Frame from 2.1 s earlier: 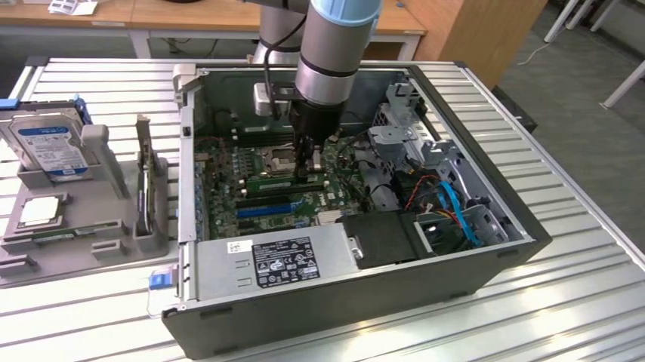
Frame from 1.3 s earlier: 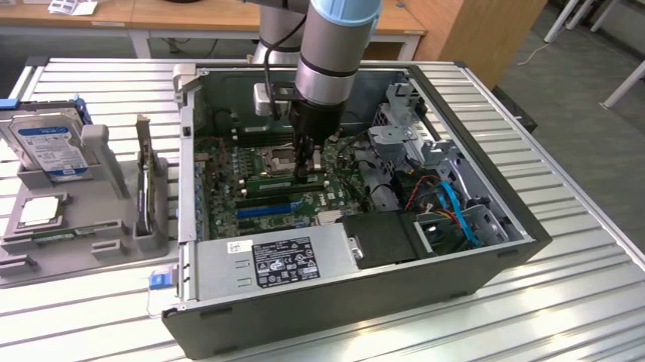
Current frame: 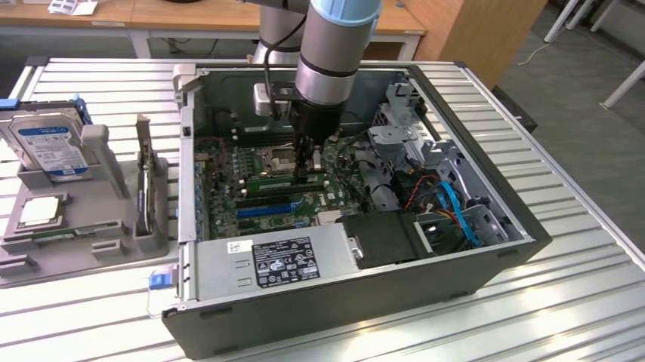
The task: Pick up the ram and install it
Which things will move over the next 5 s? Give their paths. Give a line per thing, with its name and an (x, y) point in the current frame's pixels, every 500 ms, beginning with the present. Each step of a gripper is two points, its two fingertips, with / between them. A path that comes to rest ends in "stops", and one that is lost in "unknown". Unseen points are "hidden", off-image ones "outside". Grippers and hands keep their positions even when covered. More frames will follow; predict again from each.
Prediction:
black robot gripper: (300, 183)/(300, 179) (301, 186)/(300, 176) (301, 186)/(299, 174) (302, 184)/(300, 172) (302, 182)/(300, 170) (303, 176)/(301, 164) (303, 177)/(301, 165) (303, 179)/(301, 167) (302, 183)/(300, 171) (301, 187)/(299, 175) (301, 185)/(300, 177)

